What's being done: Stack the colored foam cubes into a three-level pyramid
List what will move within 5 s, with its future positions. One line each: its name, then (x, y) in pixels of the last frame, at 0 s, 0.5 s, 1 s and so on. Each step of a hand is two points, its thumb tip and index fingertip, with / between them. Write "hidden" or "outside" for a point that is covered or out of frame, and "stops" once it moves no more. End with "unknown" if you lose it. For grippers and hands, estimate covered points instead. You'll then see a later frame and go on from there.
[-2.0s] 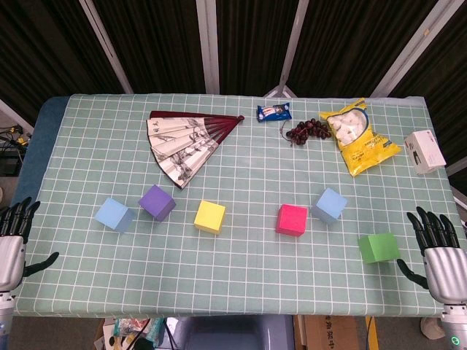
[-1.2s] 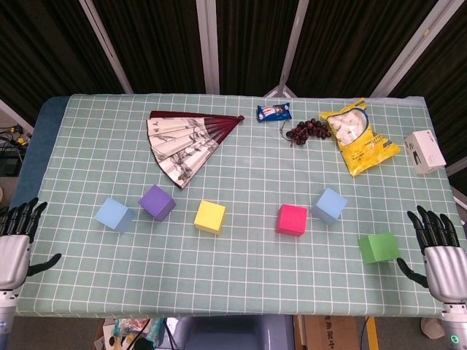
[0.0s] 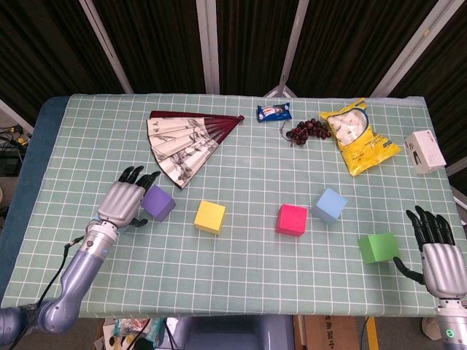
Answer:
yellow foam cube: (209, 217) (209, 217) (210, 217) (216, 214) (223, 206) (231, 195) (237, 189) (240, 189) stops
left robot hand: (147, 221)/(160, 172) (177, 221)/(193, 175) (198, 230)/(216, 187) (212, 226)/(227, 186) (220, 218)/(231, 176) (229, 207)/(238, 167) (235, 201)/(244, 160) (238, 201)/(247, 160) (237, 203)/(247, 160) (229, 202)/(239, 157) (194, 208)/(207, 160)
right robot hand: (395, 257)/(407, 211) (397, 257)/(412, 210) (398, 256)/(413, 209) (397, 257)/(412, 210) (397, 257)/(412, 210) (398, 257)/(413, 210) stops

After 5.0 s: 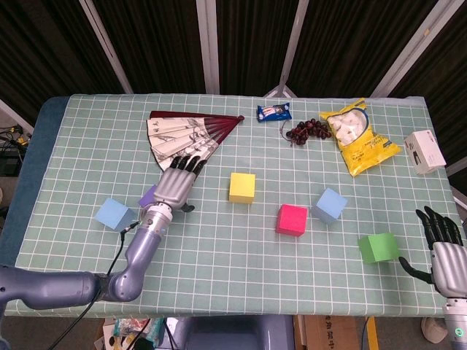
purple foam cube: (157, 203) (157, 203) (157, 203) (157, 203) (158, 204) (167, 197) (192, 191) (200, 187) (205, 185) (209, 185) (214, 186)
left robot hand: (194, 208)/(207, 160) (162, 214)/(180, 168) (146, 219)/(168, 174) (145, 215)/(170, 175) (157, 219)/(180, 179) (169, 211)/(185, 166) (196, 204)/(208, 158) (206, 198)/(214, 153) (212, 196)/(219, 151) (216, 196)/(223, 153) (220, 197)/(228, 154)

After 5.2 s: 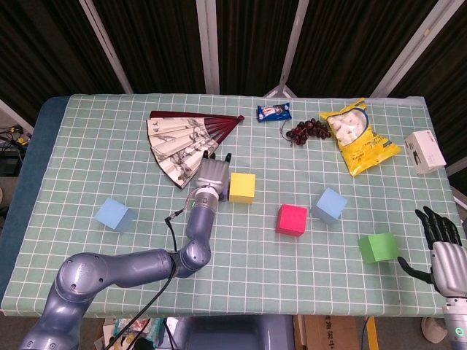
left robot hand: (222, 197)/(230, 154) (225, 197)/(233, 154) (226, 197)/(234, 154) (226, 199)/(234, 155) (226, 200)/(235, 156) (227, 200)/(235, 155) (227, 200)/(236, 155) (228, 200)/(237, 156) (227, 201)/(236, 157) (214, 203)/(222, 158) (208, 205)/(215, 160)

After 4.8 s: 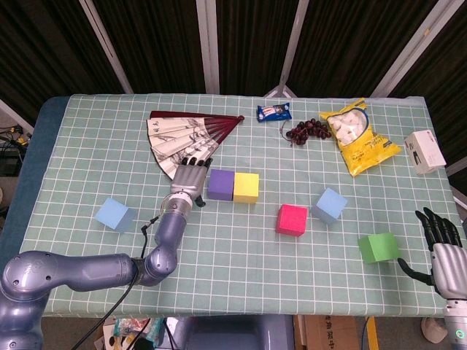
left robot hand: (205, 204)/(212, 159) (212, 206)/(219, 160) (215, 208)/(223, 163) (210, 203)/(217, 157) (193, 209)/(200, 162) (191, 221)/(200, 175) (198, 223)/(208, 178) (203, 225)/(212, 179) (199, 225)/(208, 179) (177, 216)/(180, 166) (138, 207)/(129, 152)
right robot hand: (398, 259)/(416, 211) (399, 259)/(417, 211) (399, 258)/(417, 211) (399, 258)/(417, 211) (398, 259)/(415, 211) (398, 260)/(415, 212) (398, 260)/(416, 211) (398, 260)/(416, 211) (398, 260)/(415, 212) (398, 260)/(416, 212) (391, 255)/(404, 207)

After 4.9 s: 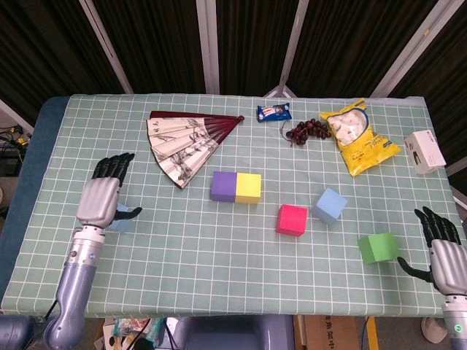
red foam cube: (291, 220) (291, 220) (291, 220) (291, 220) (291, 219) (290, 216) (288, 212) (286, 204) (282, 198) (279, 194) (276, 192)
left robot hand: (142, 209)/(134, 154) (126, 203)/(112, 147) (123, 201)/(108, 143) (122, 200)/(106, 142) (122, 199)/(105, 141) (122, 198)/(104, 140) (121, 197)/(104, 140) (120, 196)/(103, 139) (119, 194)/(102, 138) stops
right robot hand: (398, 257)/(415, 210) (356, 250)/(355, 200) (306, 252)/(294, 206) (298, 242)/(289, 198) (296, 234)/(289, 193) (294, 229)/(289, 189) (291, 224)/(287, 183) (290, 216)/(284, 176) (286, 210)/(280, 169) (282, 205)/(276, 165) (280, 203)/(274, 164)

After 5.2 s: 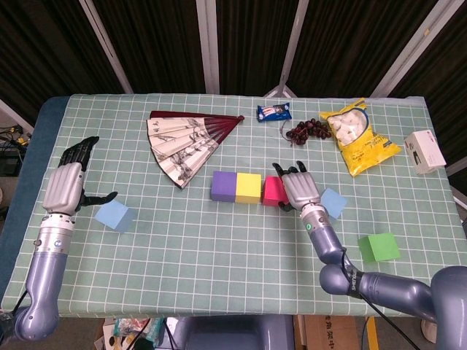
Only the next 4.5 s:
robot's right hand: (282, 188) (280, 187) (279, 187) (277, 187) (277, 187) (277, 186) (276, 180) (280, 181) (283, 188) (281, 190)

